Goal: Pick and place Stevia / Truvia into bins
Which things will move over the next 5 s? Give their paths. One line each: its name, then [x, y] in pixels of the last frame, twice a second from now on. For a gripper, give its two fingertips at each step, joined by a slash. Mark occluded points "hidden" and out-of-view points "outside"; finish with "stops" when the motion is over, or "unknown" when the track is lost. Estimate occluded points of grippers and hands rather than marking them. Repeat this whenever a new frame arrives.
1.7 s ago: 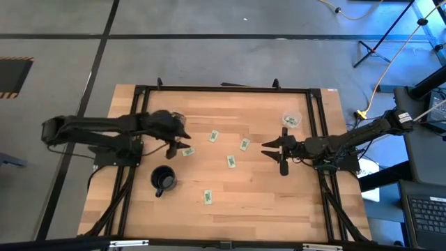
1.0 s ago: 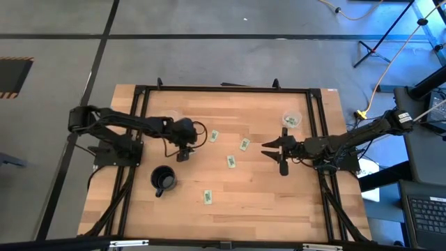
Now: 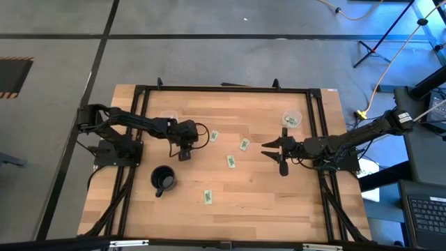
robot's left gripper: [192, 146]/[193, 150] [192, 146]/[192, 148] [191, 147]/[191, 147] [187, 136]/[187, 136] [173, 116]/[173, 116] [170, 114]/[170, 114] [171, 115]/[171, 115] [172, 116]/[172, 116] [169, 113]/[171, 115] [169, 112]/[171, 115] [187, 112]/[188, 115]

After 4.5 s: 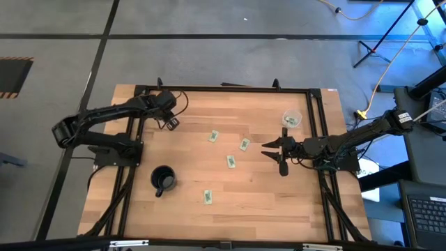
robot's left gripper: [169, 112]/[171, 115] [187, 112]/[188, 115] [205, 123]/[206, 129] [215, 127]/[216, 133] [215, 133]/[215, 138] [214, 133]/[215, 137] [214, 135]/[214, 137] [213, 136]/[213, 136] [205, 134]/[205, 134] [188, 123]/[188, 123] [170, 117]/[171, 117]

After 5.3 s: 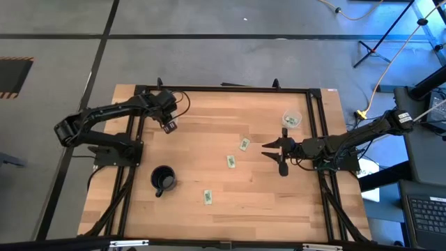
robot's left gripper: [169, 117]/[170, 118] [170, 117]/[170, 118] [170, 109]/[172, 113] [192, 121]/[192, 125] [202, 156]/[199, 163] [206, 178]/[203, 185] [207, 187]/[205, 194] [207, 187]/[205, 195] stops

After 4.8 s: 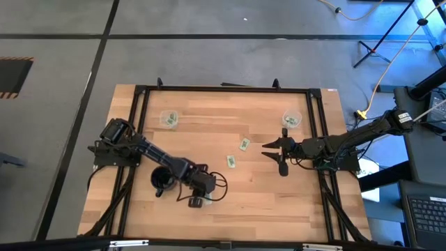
green and white sweetener packet: [208, 197] [207, 198] [206, 199] [205, 191] [195, 155] [183, 133] [173, 118] stops
robot's left gripper: [205, 190]/[205, 194] [204, 192]/[204, 195] [204, 194]/[204, 194] [205, 189]/[205, 189] [196, 154]/[196, 154] [178, 116]/[178, 116] [169, 114]/[169, 114] [168, 117]/[168, 117] [169, 110]/[171, 114] [184, 111]/[184, 115] [186, 121]/[185, 125]
robot's right gripper: [261, 153]/[262, 147] [261, 153]/[262, 147] [261, 153]/[262, 147] [261, 153]/[262, 147] [261, 153]/[262, 147] [261, 153]/[262, 147] [261, 153]/[262, 147] [261, 153]/[262, 147] [261, 153]/[262, 147] [261, 152]/[262, 146] [255, 140]/[258, 134]

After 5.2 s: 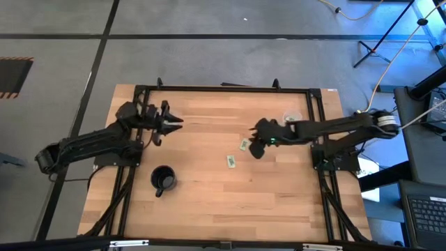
robot's left gripper: [183, 121]/[182, 126] [182, 130]/[180, 135] stops
robot's right gripper: [250, 139]/[253, 135] [248, 140]/[252, 137] [246, 142]/[251, 139] [250, 142]/[251, 141] [252, 141]/[252, 141] [270, 126]/[270, 126] [294, 115]/[294, 115] [298, 113]/[298, 113] [296, 117]/[296, 117] [295, 118]/[300, 116] [258, 123]/[262, 119]

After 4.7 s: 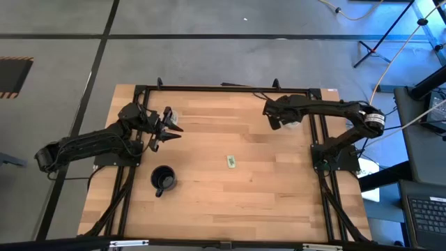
robot's right gripper: [289, 117]/[294, 114] [241, 133]/[242, 128] [230, 154]/[231, 148] [228, 161]/[229, 156] [228, 161]/[228, 157] [228, 160]/[228, 158] [231, 158]/[231, 158] [269, 126]/[270, 126] [292, 119]/[292, 119] [295, 116]/[295, 116] [294, 119]/[296, 119]

